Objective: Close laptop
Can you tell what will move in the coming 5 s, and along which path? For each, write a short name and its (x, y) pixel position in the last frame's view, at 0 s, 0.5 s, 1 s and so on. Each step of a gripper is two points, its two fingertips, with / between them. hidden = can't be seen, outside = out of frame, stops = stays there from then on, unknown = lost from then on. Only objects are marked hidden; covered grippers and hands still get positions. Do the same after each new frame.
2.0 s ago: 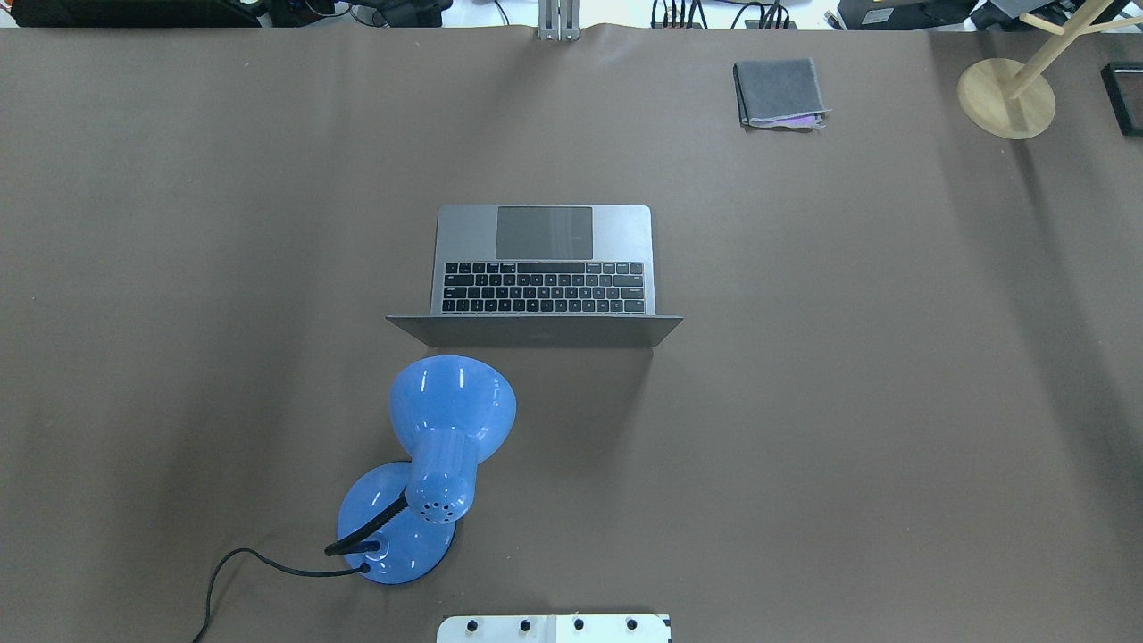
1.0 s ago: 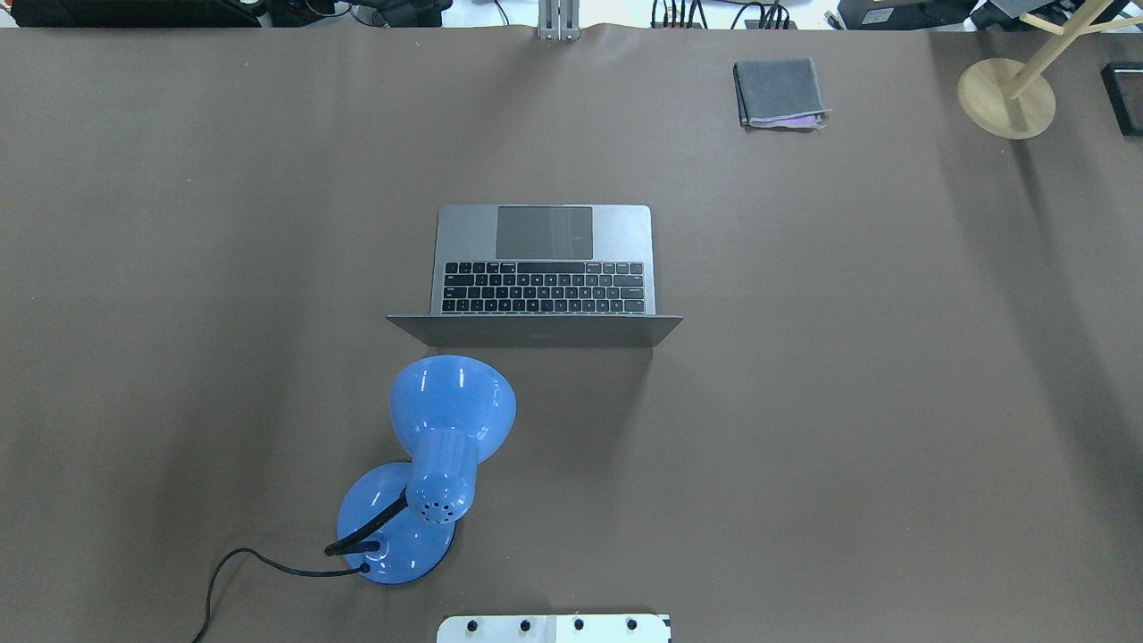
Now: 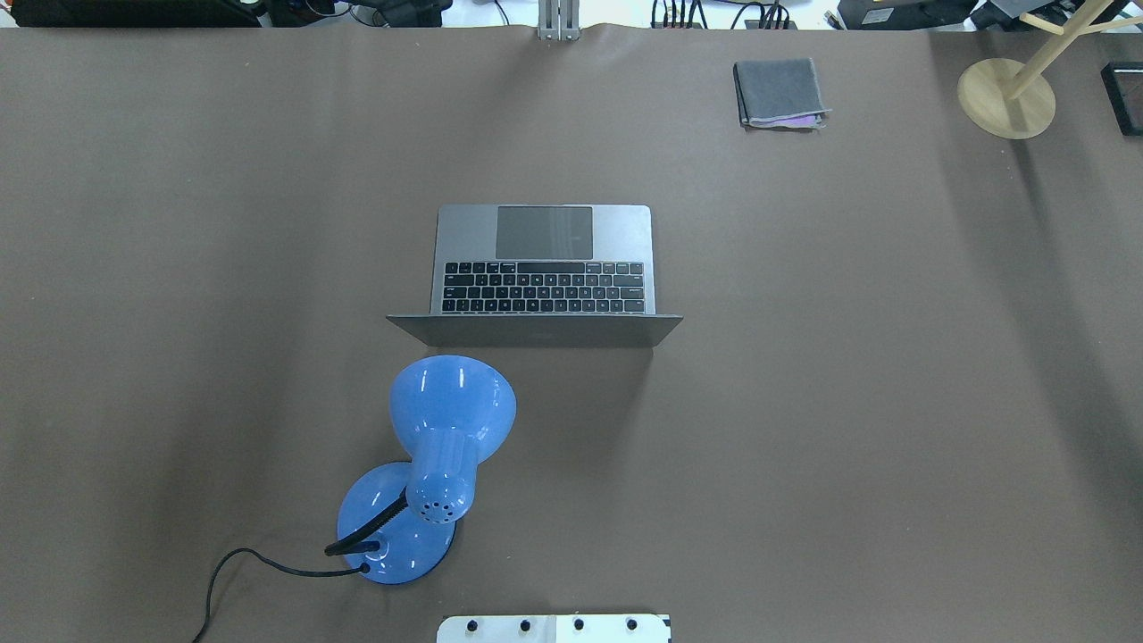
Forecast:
robot's left gripper: outside outside outside outside (61, 237)/(126, 233) (197, 313)/(255, 300) (280, 376)/(341, 365) (362, 423)/(416, 411) (430, 416)/(430, 416) (462, 396)/(462, 396) (470, 308)/(470, 308)
robot's right gripper: outside outside outside (1021, 205)/(1078, 195) (930, 247)/(991, 244) (850, 310)/(911, 306) (748, 396)/(808, 393) (714, 421)/(770, 416) (673, 405)/(686, 405) (639, 371)/(639, 371) (614, 303)/(614, 303)

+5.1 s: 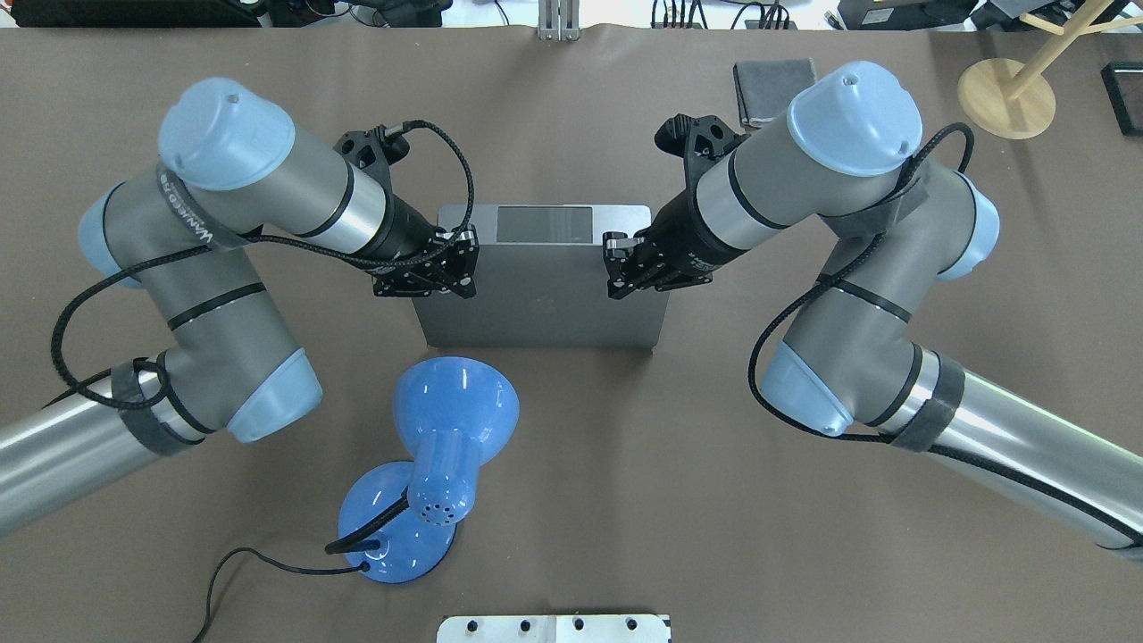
robot's left gripper: (470, 293)/(470, 293) (467, 255)/(467, 255) (476, 247)/(476, 247) (472, 228)/(472, 228) (467, 226)/(467, 226) (466, 221)/(466, 221) (464, 216)/(464, 216) (461, 207)/(461, 207) (444, 167)/(445, 167) (299, 141)/(321, 132) (40, 122)/(102, 108)
robot's right gripper: (613, 292)/(613, 292) (607, 239)/(607, 239) (597, 221)/(597, 221) (597, 215)/(597, 215) (604, 219)/(604, 219) (609, 226)/(609, 226) (612, 232)/(612, 232) (611, 215)/(611, 215) (638, 166)/(651, 168) (749, 123)/(801, 126) (938, 125)/(1008, 117)

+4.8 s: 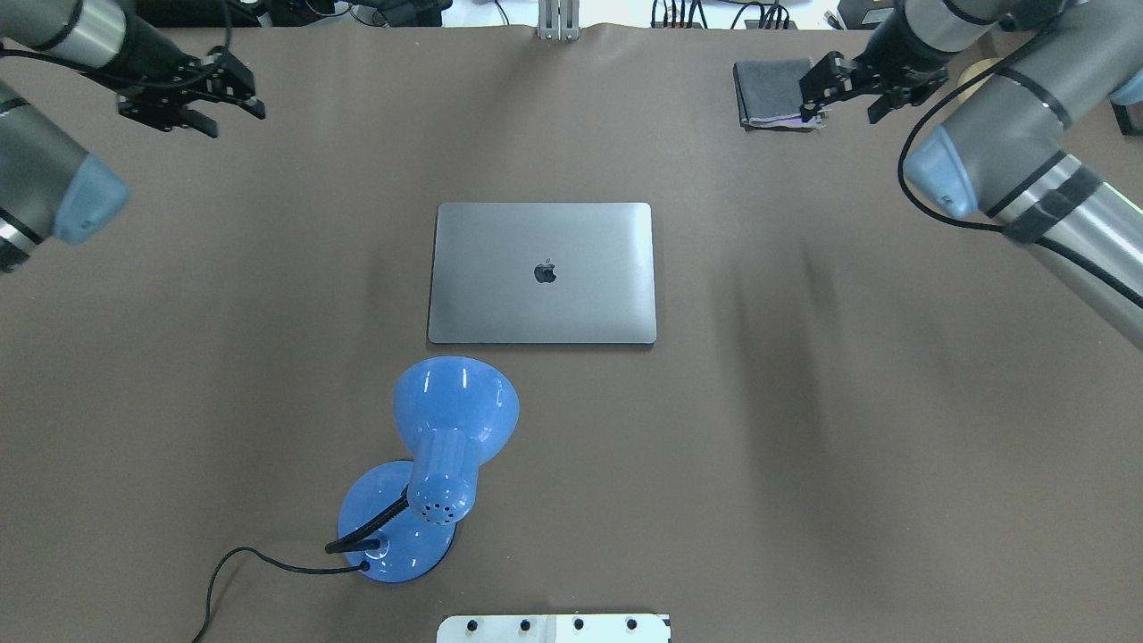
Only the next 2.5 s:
robot's left gripper: (140, 126)/(195, 109) outside outside outside outside outside
robot's right gripper: (861, 119)/(926, 117) (1046, 155)/(1117, 138) outside outside outside outside

